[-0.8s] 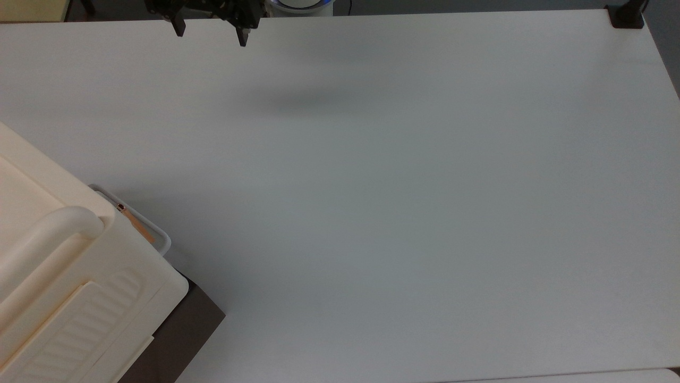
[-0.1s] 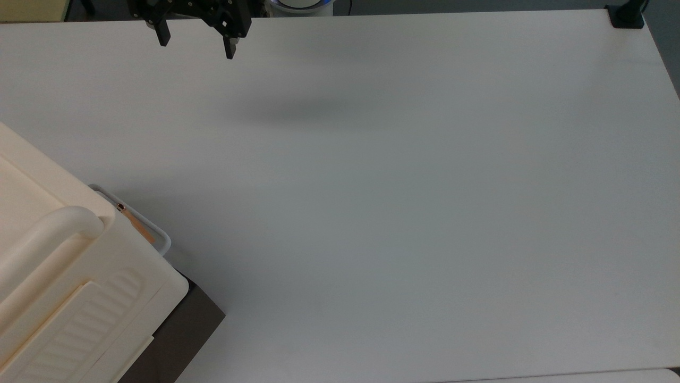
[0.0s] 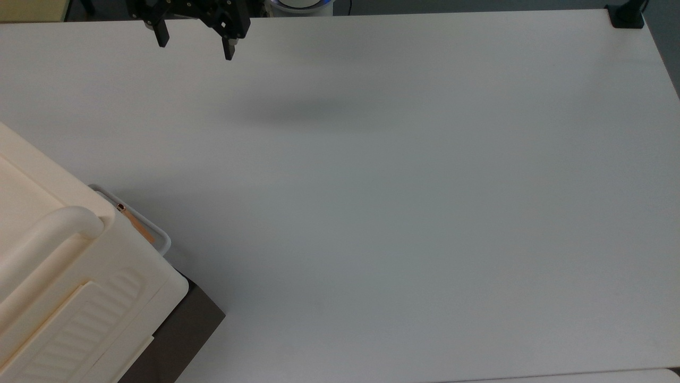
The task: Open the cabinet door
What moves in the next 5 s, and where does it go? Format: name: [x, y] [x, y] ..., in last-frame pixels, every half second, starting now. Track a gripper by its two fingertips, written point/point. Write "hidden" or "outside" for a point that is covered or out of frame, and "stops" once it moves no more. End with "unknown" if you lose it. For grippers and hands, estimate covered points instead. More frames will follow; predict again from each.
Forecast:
gripper: [168, 44]/[229, 56] [155, 70]/[218, 83] [142, 116]/[206, 130] [133, 158]/[197, 174] [122, 189]/[185, 208] [104, 198]/[168, 219] [96, 199]/[161, 224] [93, 198]/[160, 224] [92, 198]/[159, 224] [90, 197]/[157, 224] [84, 198]/[152, 226]

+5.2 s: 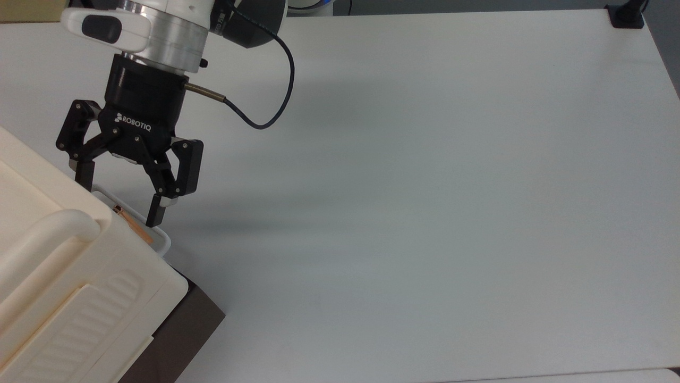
cream cabinet door with orange handle: [66, 182] [65, 183] [66, 181] [67, 180] [70, 178] [74, 175] [87, 162] [97, 139] [102, 112] [96, 89] [92, 78]
gripper: [81, 198]/[149, 226] [75, 200]/[137, 226] [94, 213]/[130, 228] [104, 217]/[132, 228] [121, 221]/[136, 227] [127, 216]/[142, 221] [156, 189]/[169, 194] [176, 147]/[189, 151] [184, 94]/[197, 97] [175, 54]/[202, 56] [150, 34]/[212, 38]

